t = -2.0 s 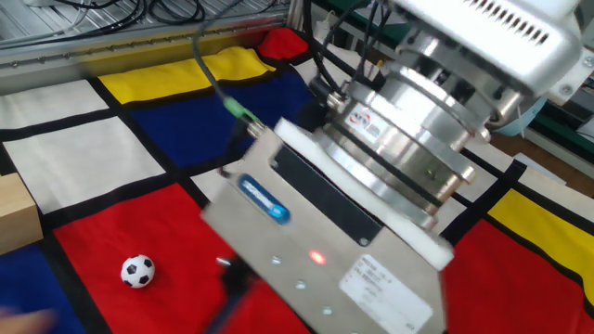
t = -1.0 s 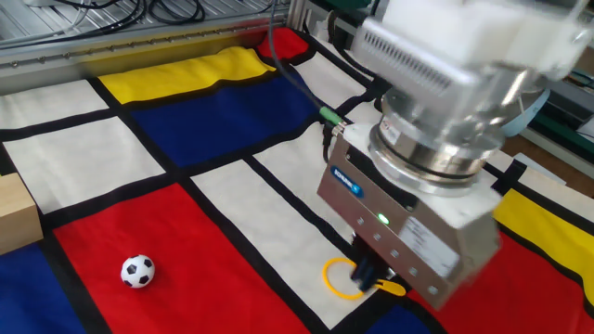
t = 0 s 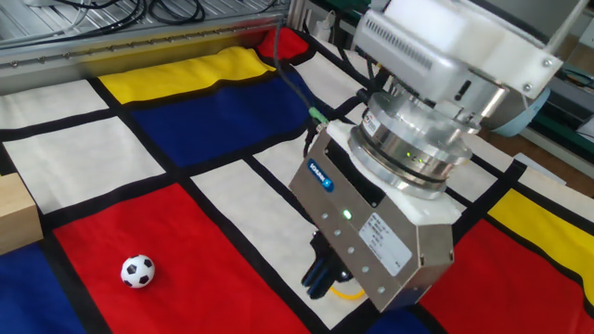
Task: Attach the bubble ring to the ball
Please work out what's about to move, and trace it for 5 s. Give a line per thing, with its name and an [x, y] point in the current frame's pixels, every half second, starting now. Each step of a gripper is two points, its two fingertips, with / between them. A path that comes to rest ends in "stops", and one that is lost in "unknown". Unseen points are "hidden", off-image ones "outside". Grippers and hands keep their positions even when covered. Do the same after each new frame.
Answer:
robot gripper: [305, 286]/[314, 298] [338, 283]/[344, 294] [360, 282]/[366, 293] [358, 271]/[370, 297] [368, 245]/[382, 281] [368, 250]/[381, 286] [371, 262]/[383, 295] [369, 269]/[381, 301] [369, 273]/[380, 300] [371, 276]/[378, 294] [372, 277]/[377, 291]

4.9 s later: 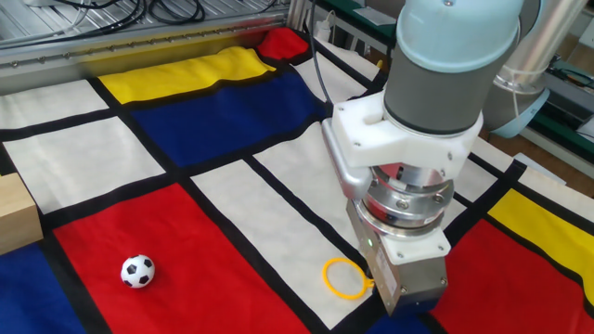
yellow bubble ring: [360, 281] [361, 281] [363, 282] [360, 274] [316, 240] [241, 233] [238, 233] [229, 238] [198, 248] [159, 244] [145, 249]
robot gripper: [371, 277]/[377, 291] [373, 277]/[377, 288] [374, 277]/[378, 287] [371, 266]/[375, 276] [327, 231]/[333, 240] [251, 223]/[260, 233] [247, 222]/[256, 232] [237, 225]/[247, 234] [206, 235]/[217, 242] [165, 231]/[179, 237] [149, 234]/[164, 241]

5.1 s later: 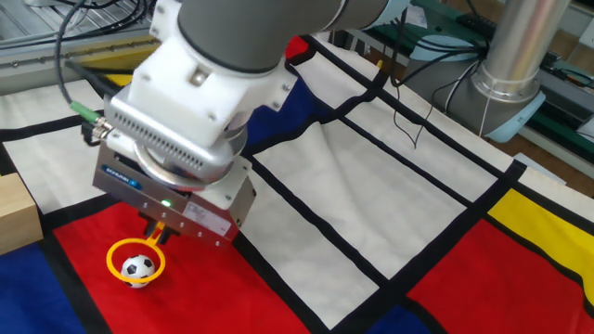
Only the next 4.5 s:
yellow bubble ring: [143, 250] [141, 253] [142, 254] [143, 255] [143, 256] [141, 259] [135, 265] stops
robot gripper: [147, 236]/[162, 242] [144, 237]/[159, 242] [144, 237]/[159, 242] [143, 238]/[159, 243] [143, 240]/[159, 243] [140, 241]/[160, 246] [137, 243]/[163, 249] [161, 244]/[183, 251] [212, 243]/[225, 249] [241, 237]/[250, 240]

